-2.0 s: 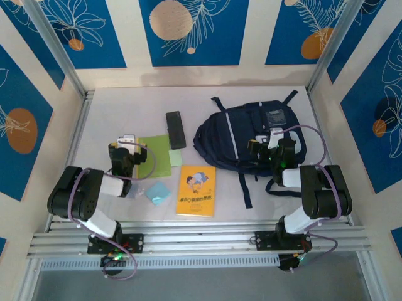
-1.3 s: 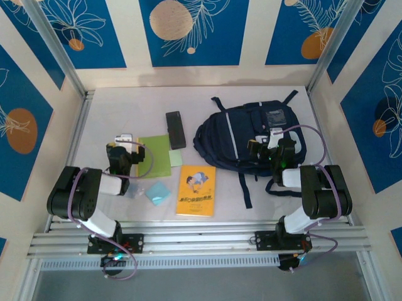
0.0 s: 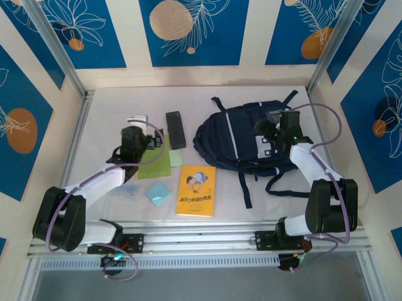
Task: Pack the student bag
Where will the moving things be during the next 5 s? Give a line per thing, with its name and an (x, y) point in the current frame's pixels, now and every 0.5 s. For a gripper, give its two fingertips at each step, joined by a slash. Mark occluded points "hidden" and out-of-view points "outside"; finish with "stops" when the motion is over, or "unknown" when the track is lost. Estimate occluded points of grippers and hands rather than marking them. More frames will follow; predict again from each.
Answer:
navy backpack: (250, 138) (250, 138) (250, 138) (243, 130) (234, 121) (231, 121) (231, 121) (232, 120) (236, 118) (240, 117) (241, 116)
robot's left gripper: (135, 128)/(158, 129) (176, 143)/(198, 146) (186, 144)/(207, 148) (198, 149)/(215, 156) (219, 158)/(228, 164) (229, 151)/(237, 157) (233, 142)/(237, 144) (234, 147)/(234, 147) (218, 149)/(218, 149) (207, 148)/(207, 148) (226, 145)/(226, 145)
robot's right gripper: (260, 127)/(278, 136) (261, 156)/(273, 173) (266, 164)/(270, 176) (257, 156)/(257, 156) (247, 140)/(247, 141) (241, 142)/(241, 143) (242, 141)/(242, 142) (248, 140)/(248, 141) (255, 138)/(255, 139) (257, 127)/(258, 130) (258, 123)/(267, 140)

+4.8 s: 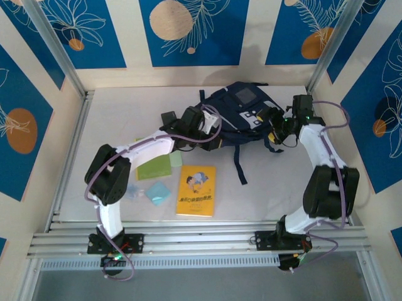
navy backpack: (240, 115) (242, 117) (239, 119) (238, 120) (235, 122) (226, 119) (225, 123) (225, 122) (226, 121) (227, 123) (229, 122)
robot's left gripper: (221, 143)/(221, 143) (231, 146)/(232, 146) (223, 154)/(223, 154) (222, 154)/(222, 154) (213, 157)/(213, 157) (197, 150)/(197, 150) (233, 151)/(233, 151) (241, 151)/(241, 151) (228, 155)/(228, 155) (193, 145)/(193, 145) (183, 133)/(183, 133)
robot's right gripper: (258, 118)/(267, 134) (241, 139)/(247, 157) (234, 146)/(234, 146) (235, 141)/(240, 153) (236, 148)/(236, 148) (241, 137)/(242, 137) (253, 124)/(261, 139) (238, 138)/(245, 158) (238, 143)/(239, 145) (243, 142)/(244, 145) (244, 144)/(245, 146)

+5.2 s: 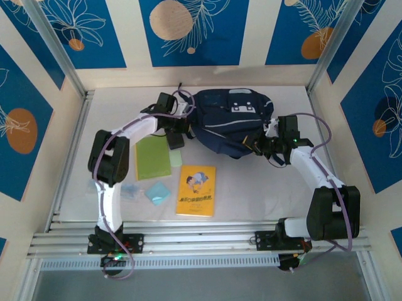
navy backpack: (231, 121) (238, 120) (237, 123) (238, 125) (239, 125) (239, 125) (239, 125) (240, 126) (241, 125) stops
yellow illustrated book: (196, 191) (196, 191) (196, 191) (196, 191) (195, 190) (194, 190) (193, 189) (201, 175) (209, 172) (212, 171) (205, 163)
black pencil case: (173, 130) (167, 131) (158, 131) stops
robot's left gripper: (186, 127)/(186, 127) (191, 124)/(195, 124) (157, 135)/(174, 131) (170, 169)/(185, 169) (176, 188)/(187, 188) (177, 189)/(186, 189) (176, 189)/(187, 189) (181, 171)/(196, 168) (194, 169)/(206, 164) (202, 167)/(207, 165) (196, 159)/(198, 158)
robot's right gripper: (245, 143)/(246, 145) (249, 141)/(250, 143) (246, 147)/(258, 158) (219, 172)/(234, 177) (207, 183)/(218, 186) (203, 182)/(210, 183) (202, 182)/(203, 182) (209, 160)/(210, 160) (217, 161)/(218, 161) (222, 161)/(222, 161) (218, 156)/(230, 166)

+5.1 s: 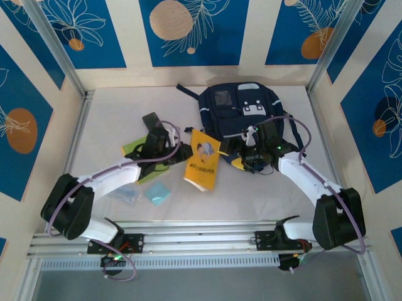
navy backpack: (242, 124) (242, 124) (242, 124) (242, 124) (242, 124) (242, 124) (242, 123) (241, 123) (238, 124) (234, 123) (233, 123)
yellow illustrated book: (203, 161) (191, 135) (184, 123) (194, 124) (231, 119) (284, 122) (291, 126) (290, 125) (308, 126) (295, 129) (252, 126)
robot's left gripper: (192, 151)/(193, 151) (177, 119)/(178, 118) (173, 121)/(174, 120) (171, 124)/(171, 123) (192, 125)/(201, 121) (230, 128)/(241, 135) (238, 137)/(249, 148) (243, 143)/(243, 143) (241, 137)/(242, 137) (239, 114)/(240, 114) (240, 114)/(240, 114)
robot's right gripper: (218, 151)/(232, 162) (194, 144)/(206, 159) (181, 134)/(187, 149) (188, 135)/(188, 136) (232, 130)/(233, 132) (284, 135)/(285, 137) (288, 137)/(289, 139) (289, 137)/(290, 139) (307, 135)/(308, 137) (295, 144)/(296, 146) (250, 139)/(251, 141)

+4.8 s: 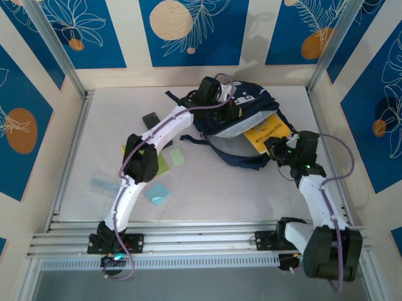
navy backpack: (234, 123) (232, 124) (229, 125) (226, 127) stops
yellow illustrated book: (264, 130) (233, 120) (228, 120) hidden hidden hidden hidden hidden hidden hidden hidden
green notebook: (145, 159) (145, 159) (145, 159) (145, 159) (145, 159) (145, 159) (146, 159) (146, 159) (146, 158) (148, 153) (151, 149)
black pencil case: (158, 131) (158, 131) (158, 131) (158, 131) (158, 131) (158, 131) (158, 131) (159, 131) (159, 130) (163, 129) (167, 128)
robot's left gripper: (241, 113)/(241, 113) (238, 116)/(238, 116) (233, 116)/(233, 116) (226, 124)/(229, 123) (178, 132)/(189, 130) (140, 168)/(152, 163) (139, 175)/(147, 171) (139, 175)/(147, 171) (138, 175)/(149, 170) (130, 173)/(145, 166) (131, 161)/(144, 149)
robot's right gripper: (265, 141)/(265, 143) (235, 129)/(236, 130) (233, 124)/(237, 132) (250, 131)/(258, 140) (201, 144)/(212, 148) (163, 154)/(173, 153) (157, 163)/(166, 161) (157, 163)/(163, 162) (157, 159)/(158, 159) (158, 155)/(158, 155) (166, 140)/(166, 140)

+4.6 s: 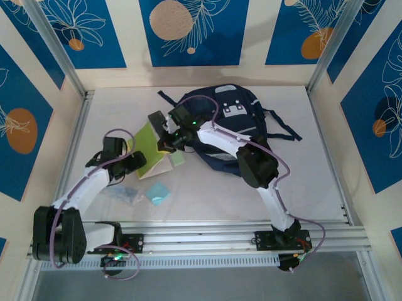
green notebook: (148, 152) (151, 148) (155, 144) (158, 140) (149, 120) (153, 112) (153, 115) (171, 108) (219, 104) (263, 112) (284, 122)
black pencil case: (164, 129) (168, 128) (171, 127) stops
robot's left gripper: (126, 170)/(142, 160) (132, 160)/(145, 148) (140, 156)/(150, 144) (145, 144)/(145, 143) (137, 117)/(137, 117) (148, 115)/(149, 114) (146, 120)/(146, 119) (153, 132)/(158, 124) (184, 126)/(195, 125) (224, 143)/(234, 151) (230, 154)/(234, 159)
robot's right gripper: (159, 151)/(159, 151) (166, 141)/(166, 141) (168, 140)/(168, 140) (171, 140)/(174, 144) (165, 131)/(177, 143) (152, 130)/(160, 145) (161, 125)/(163, 131) (180, 124)/(180, 124) (225, 112)/(225, 112) (280, 129)/(280, 130) (287, 139)/(287, 139)

